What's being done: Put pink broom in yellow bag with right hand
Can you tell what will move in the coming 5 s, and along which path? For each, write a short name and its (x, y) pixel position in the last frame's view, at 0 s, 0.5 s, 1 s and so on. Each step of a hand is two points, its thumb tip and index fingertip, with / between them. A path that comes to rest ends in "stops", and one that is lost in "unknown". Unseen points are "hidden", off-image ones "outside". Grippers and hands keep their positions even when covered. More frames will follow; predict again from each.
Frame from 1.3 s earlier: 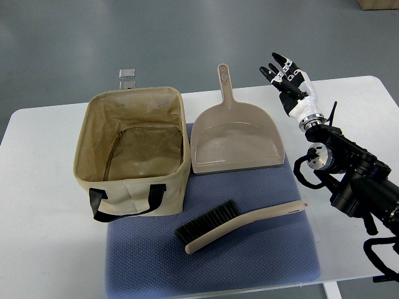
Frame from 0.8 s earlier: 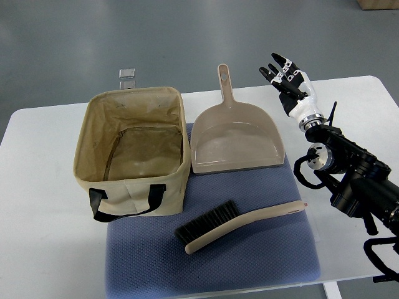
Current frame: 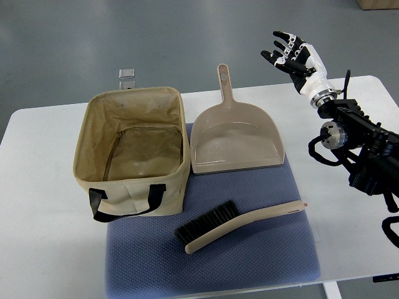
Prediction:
pink hand broom with black bristles: (234, 224) (234, 224) (234, 224) (234, 224) (234, 224) (234, 224) (233, 223) (234, 222) (240, 198) (235, 120) (225, 63)
white and black robot hand: (262, 54)/(274, 33) (265, 107)/(263, 89) (267, 161)/(252, 144) (270, 215)/(241, 200) (268, 219)/(240, 203) (267, 221)/(241, 206) (264, 217)/(244, 207) (263, 208)/(249, 202) (269, 179)/(256, 174) (269, 104)/(256, 97) (262, 50)/(247, 40)

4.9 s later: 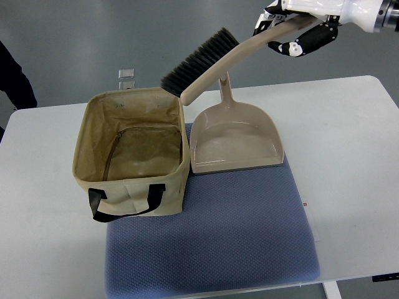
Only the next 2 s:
pink hand broom with black bristles: (232, 57) (198, 89) (165, 121) (151, 133) (150, 132)
white and black robot hand: (269, 44)/(255, 34) (233, 75)/(216, 63) (198, 106)/(178, 92) (200, 94)/(188, 74) (228, 55)/(230, 26)

